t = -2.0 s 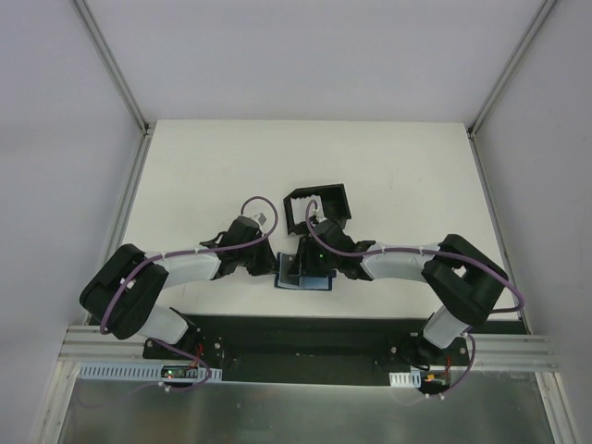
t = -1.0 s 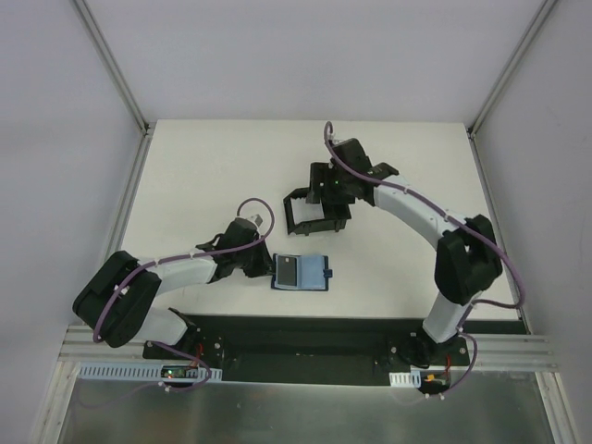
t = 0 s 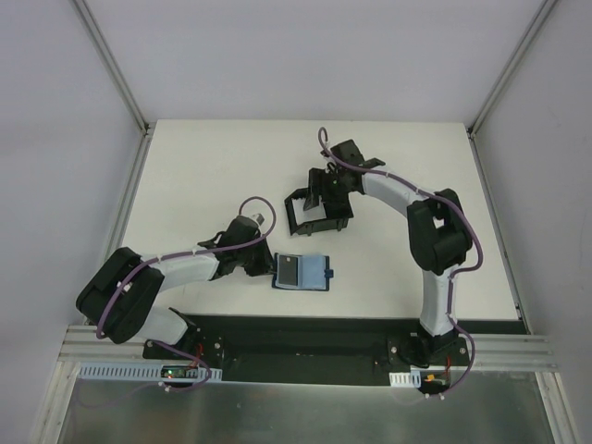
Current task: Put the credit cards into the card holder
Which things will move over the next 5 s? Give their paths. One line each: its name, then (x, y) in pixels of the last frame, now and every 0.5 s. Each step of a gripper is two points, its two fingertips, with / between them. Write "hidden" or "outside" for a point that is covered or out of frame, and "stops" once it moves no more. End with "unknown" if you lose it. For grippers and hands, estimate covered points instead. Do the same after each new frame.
dark credit card: hidden hidden hidden (331, 203) (333, 199) (335, 195) (331, 215) (321, 263) (319, 263) (315, 265) (302, 263)
robot's right gripper: (306, 208)/(325, 209) (312, 206)/(323, 207) (321, 205)/(322, 205) (327, 206)/(327, 206) (324, 210)/(325, 210) (332, 200)/(332, 200) (336, 224)/(336, 224) (323, 263)/(323, 263) (328, 262)/(328, 262) (319, 265)/(319, 265) (304, 262)/(304, 262)

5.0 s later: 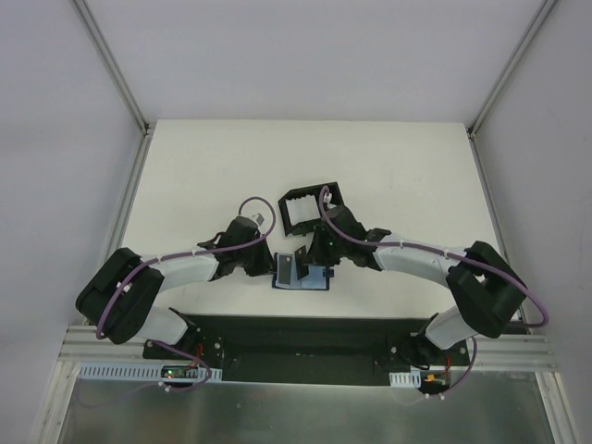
dark credit card: (302, 263) (288, 259) (321, 261) (324, 264) (325, 267) (316, 267) (320, 260) (327, 264) (324, 265) (320, 264) (314, 262)
robot's right gripper: (304, 262)/(304, 262) (291, 258)/(291, 258) (324, 260)/(324, 260) (326, 265)/(326, 265) (328, 266)/(328, 266) (321, 268)/(321, 268) (324, 258)/(324, 258) (330, 264)/(330, 264) (326, 264)/(326, 264) (323, 262)/(323, 262) (309, 258)/(309, 258)

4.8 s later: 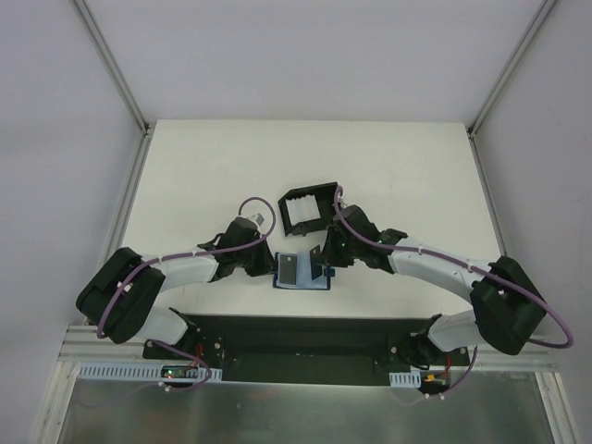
robot's right gripper: (318, 262)/(318, 262) (313, 261)/(313, 261) (327, 251)/(327, 251) (308, 267)/(308, 267) (306, 265)/(306, 265) (307, 264)/(307, 264) (313, 265)/(313, 265) stops

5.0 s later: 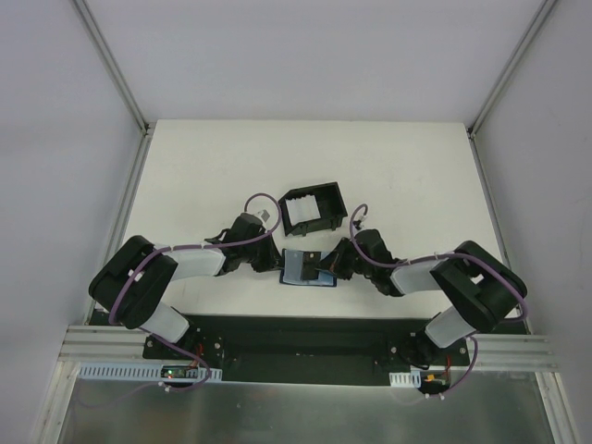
dark credit card: (312, 266) (310, 266) (309, 267) (306, 267) (303, 266) (299, 266) (295, 265) (295, 266) (292, 267) stops
robot's right gripper: (314, 266)/(314, 266) (313, 267)/(313, 267) (312, 268)/(312, 268) (306, 268)/(306, 268) (307, 266)/(316, 269) (300, 266)/(309, 268) (296, 266)/(303, 268) (300, 263)/(310, 264) (317, 228)/(328, 228) (311, 199)/(330, 199) (307, 197)/(326, 197)

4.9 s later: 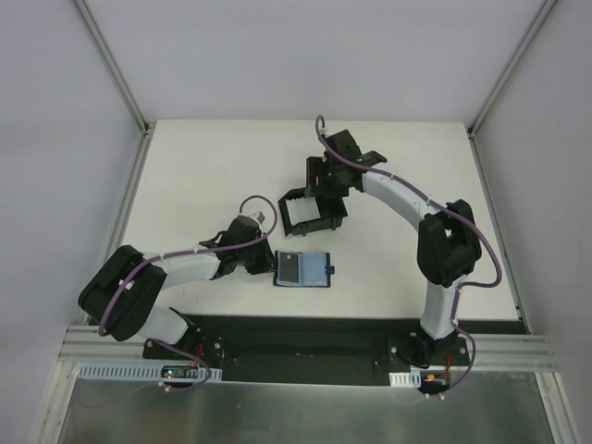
dark credit card: hidden hidden hidden hidden (319, 203) (321, 201) (322, 199) (326, 196) (326, 238) (326, 259) (327, 260)
robot's right gripper: (307, 196)/(326, 195) (303, 207)/(323, 208) (301, 206)/(316, 208) (310, 205)/(314, 206) (315, 203)/(316, 204) (319, 206)/(320, 206) (320, 205)/(320, 205) (325, 195)/(325, 195) (330, 244)/(330, 244) (327, 259)/(327, 259) (329, 260)/(329, 260)

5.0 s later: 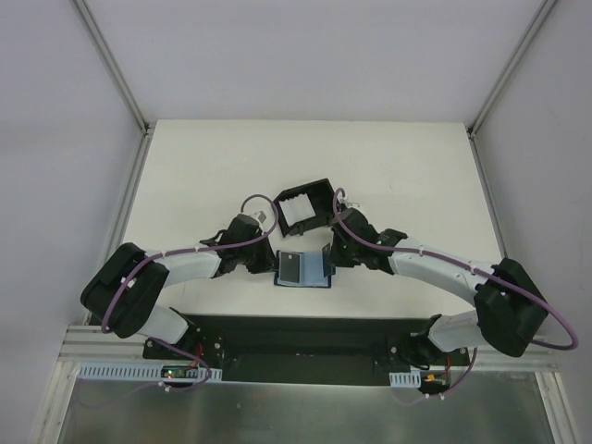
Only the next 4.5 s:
dark credit card: (327, 260) (327, 262) (327, 261) (318, 261) (308, 260) (302, 258) (303, 256) (306, 260) (310, 267) (308, 266)
robot's right gripper: (329, 260)/(329, 260) (329, 261)/(329, 261) (330, 261)/(330, 261) (321, 262)/(321, 262) (310, 259)/(310, 259) (296, 259)/(296, 259) (303, 254)/(303, 254) (312, 261)/(312, 261) (314, 267)/(314, 267) (312, 266)/(312, 266)

